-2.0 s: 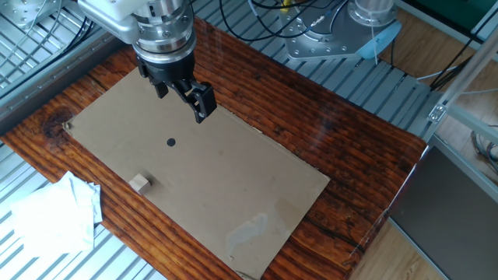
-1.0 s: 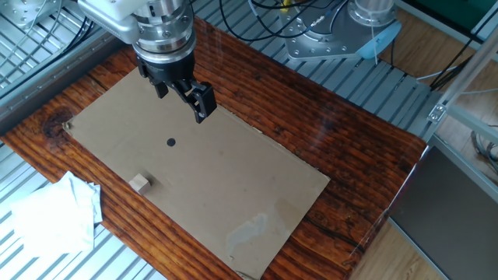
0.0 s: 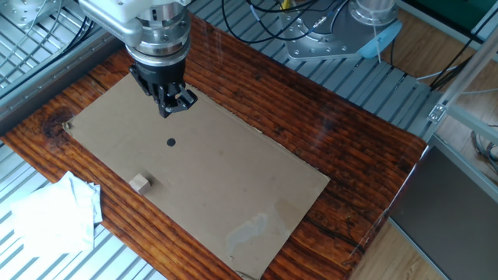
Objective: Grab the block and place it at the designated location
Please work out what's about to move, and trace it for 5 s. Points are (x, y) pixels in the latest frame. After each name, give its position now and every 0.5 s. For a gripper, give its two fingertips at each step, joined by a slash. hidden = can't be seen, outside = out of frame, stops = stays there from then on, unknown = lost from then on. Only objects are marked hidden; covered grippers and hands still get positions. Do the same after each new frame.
gripper: (165, 111)/(165, 111) (167, 112)/(167, 111) (180, 111)/(179, 110) (190, 112)/(190, 111) (195, 109)/(194, 109) (180, 127)/(179, 127) (151, 155)/(150, 155) (137, 163)/(136, 162) (138, 179)/(129, 171) (131, 194)/(113, 182) (130, 198)/(111, 186)

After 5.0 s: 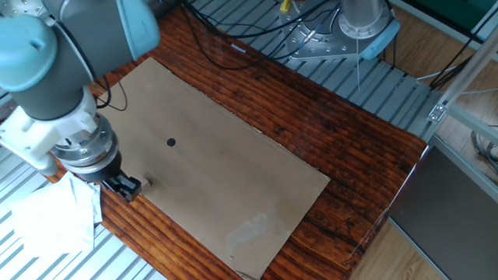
gripper: (130, 198)/(111, 186) (138, 197)/(120, 184) (139, 196)/(123, 183) (141, 194)/(128, 181) (143, 192)/(130, 179) (143, 191)/(129, 177) (143, 186)/(128, 172) (145, 191)/(130, 178) (148, 191)/(134, 178) stops

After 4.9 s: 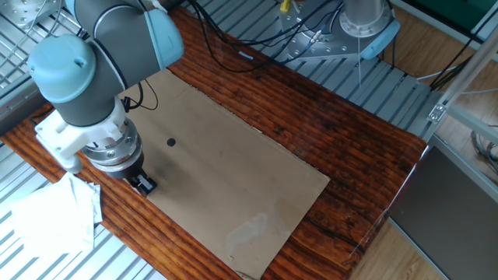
small wooden block: (140, 184) (140, 184) (140, 184) (142, 172) (144, 162) (144, 154) (144, 154) (152, 146) (158, 142) (163, 139) (168, 136)
gripper: (147, 192)/(135, 181) (143, 191)/(137, 184) (139, 187)/(139, 186) (142, 180)/(142, 180) (146, 164)/(145, 164) (146, 156)/(146, 155) (146, 156)/(146, 155) (152, 149)/(152, 149) (164, 139)/(163, 138) (168, 137)/(168, 137) (171, 139)/(167, 136)

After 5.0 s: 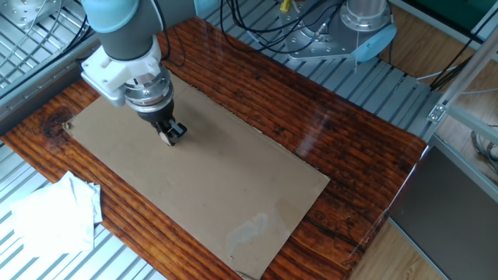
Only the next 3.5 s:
gripper: (171, 139)/(167, 136) (173, 141)/(167, 136) (175, 144)/(164, 135) (176, 145)/(162, 134) (177, 146)/(161, 134) (174, 147)/(159, 135) (154, 137)/(153, 137) (149, 137)/(149, 136)

